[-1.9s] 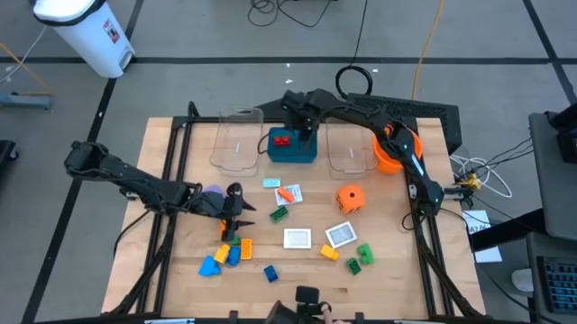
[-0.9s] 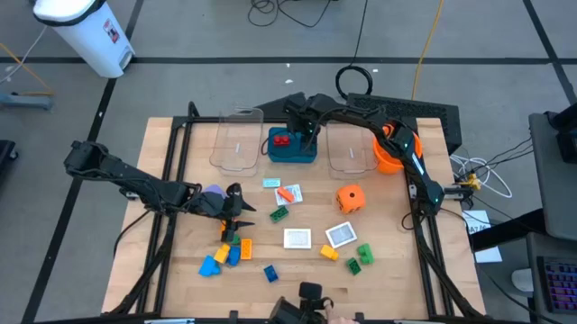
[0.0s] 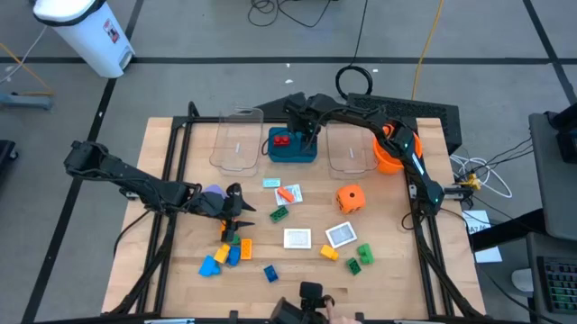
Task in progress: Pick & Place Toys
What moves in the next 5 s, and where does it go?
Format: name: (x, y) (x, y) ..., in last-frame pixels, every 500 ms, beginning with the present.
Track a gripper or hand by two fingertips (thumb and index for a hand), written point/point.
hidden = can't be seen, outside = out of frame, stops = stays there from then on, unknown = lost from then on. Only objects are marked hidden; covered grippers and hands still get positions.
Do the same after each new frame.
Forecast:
human hand: (324, 315)/(328, 302) (320, 321)/(324, 313) outside outside outside outside outside outside outside outside outside
robot's left gripper: (256, 211)/(255, 224) (256, 211)/(255, 224) (252, 221)/(251, 234) (245, 235)/(243, 248) (236, 236)/(236, 249) (226, 254)/(226, 268) (220, 275)/(221, 290) (209, 276)/(212, 290) (213, 271)/(215, 284) (212, 258)/(214, 270) (215, 251)/(217, 262)
robot's right gripper: (308, 140)/(310, 132) (301, 133)/(302, 123) (273, 166)/(273, 155) (266, 209)/(264, 198) (259, 232)/(257, 221) (261, 238)/(259, 226) (262, 250)/(261, 238) (268, 269)/(267, 256) (271, 274)/(271, 261) stops

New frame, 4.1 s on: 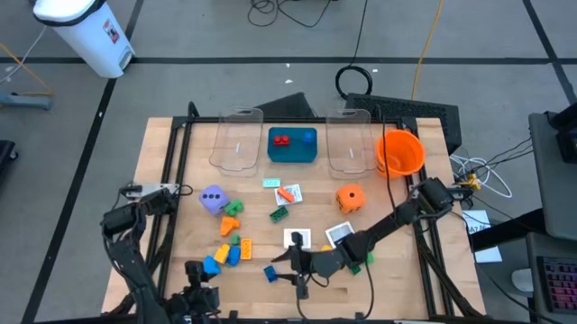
yellow toy block: (222, 254) (222, 254) (222, 254) (222, 253) (225, 254) (228, 250) (233, 247) (249, 252) (277, 261) (280, 263) (283, 264)
blue arch block: (234, 256) (234, 256) (234, 256) (234, 256) (235, 268) (237, 274) stops
robot's left gripper: (214, 270)/(215, 283) (212, 255)/(214, 267) (215, 250)/(218, 262) (218, 242)/(222, 252) (220, 247)/(221, 247) (225, 247)/(225, 247) (231, 239)/(231, 239) (253, 249)/(253, 250) (280, 259)/(280, 260) (281, 262)/(281, 263) (285, 260)/(285, 261)
robot's right gripper: (272, 276)/(271, 263) (273, 277)/(272, 264) (273, 277)/(272, 264) (273, 277)/(272, 264) (275, 271)/(275, 259) (273, 272)/(273, 259) (277, 293)/(273, 279) (280, 290)/(279, 277) (279, 281)/(280, 268) (279, 271)/(281, 259) (279, 267)/(282, 255)

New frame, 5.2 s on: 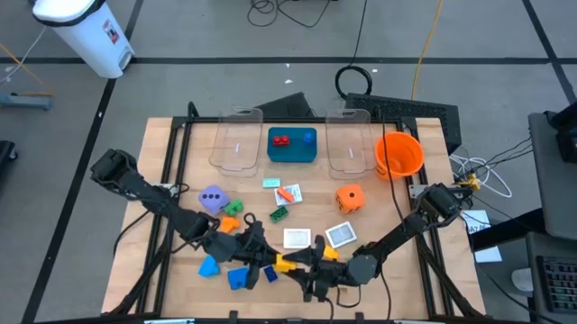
yellow toy block: (284, 264) (285, 264) (287, 260) (290, 251) (292, 237) (294, 186) (302, 140) hidden (303, 126) (295, 129) (295, 140)
robot's left gripper: (286, 259)/(286, 260) (286, 259)/(286, 261) (289, 256)/(288, 266) (271, 245)/(269, 257) (258, 248)/(259, 261) (271, 256)/(273, 267) (283, 225)/(286, 236) (276, 194)/(278, 204) (254, 167)/(256, 177) (252, 155)/(253, 164) (252, 157)/(253, 166)
robot's right gripper: (279, 265)/(282, 254) (280, 262)/(282, 254) (281, 259)/(283, 251) (284, 249)/(288, 242) (287, 240)/(290, 233) (290, 184)/(295, 176) (300, 144)/(303, 136) (303, 134)/(303, 126) (306, 130)/(306, 123) (296, 126)/(297, 119) (295, 152)/(295, 145)

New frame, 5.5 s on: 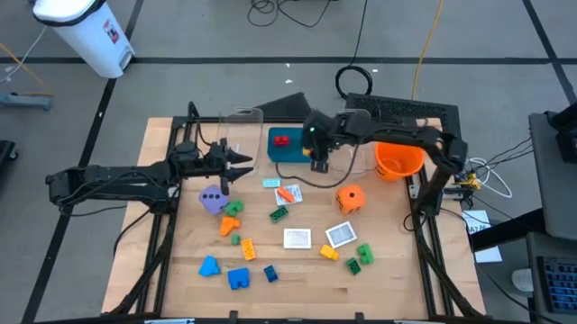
yellow toy block: (308, 149) (296, 129) (289, 129) (292, 132) (293, 135) (294, 136) stops
human hand: outside outside (309, 320)/(312, 310) (310, 317)/(313, 304) (309, 316)/(311, 302) (308, 312)/(312, 300) (308, 310)/(313, 298) (307, 310)/(313, 297) outside outside outside
robot's right gripper: (310, 152)/(311, 145) (293, 130)/(294, 122) (294, 134)/(294, 128) (296, 140)/(297, 134) (296, 141)/(297, 135) (295, 143)/(296, 136) (295, 140)/(296, 131) (293, 133)/(294, 124) (269, 148)/(270, 138) (266, 179)/(268, 168) (280, 195)/(282, 183)

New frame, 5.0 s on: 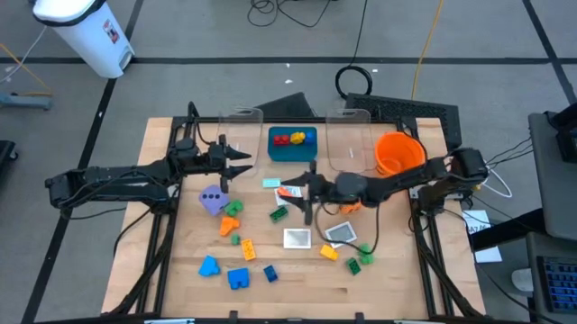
robot's left gripper: (251, 156)/(252, 166) (251, 156)/(252, 166) (251, 156)/(252, 166) (251, 156)/(252, 166) (251, 156)/(252, 166) (251, 156)/(252, 166) (251, 156)/(252, 166) (251, 156)/(252, 166) (251, 156)/(252, 166) (251, 156)/(252, 164) (252, 188)/(248, 197)
robot's right gripper: (280, 195)/(282, 183) (288, 211)/(288, 198) (288, 212)/(289, 200) (289, 205)/(291, 193) (289, 204)/(291, 192) (289, 204)/(291, 192) (289, 204)/(291, 192) (289, 204)/(291, 192) (290, 207)/(292, 195) (295, 210)/(297, 199) (295, 211)/(298, 200)

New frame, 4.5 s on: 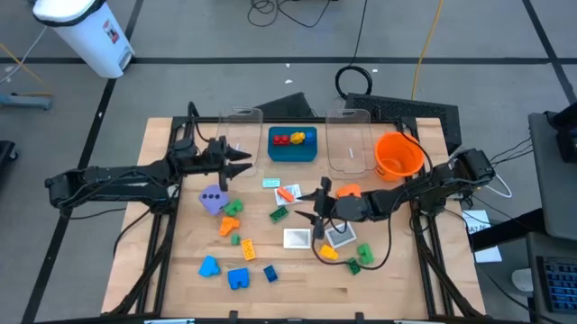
robot's left gripper: (251, 156)/(252, 164) (252, 188)/(248, 197) (246, 201)/(246, 210) (213, 192)/(217, 201) (204, 191)/(209, 200) (204, 187)/(209, 196) (200, 177)/(212, 195) (203, 183)/(213, 202) (203, 185)/(213, 204) stops

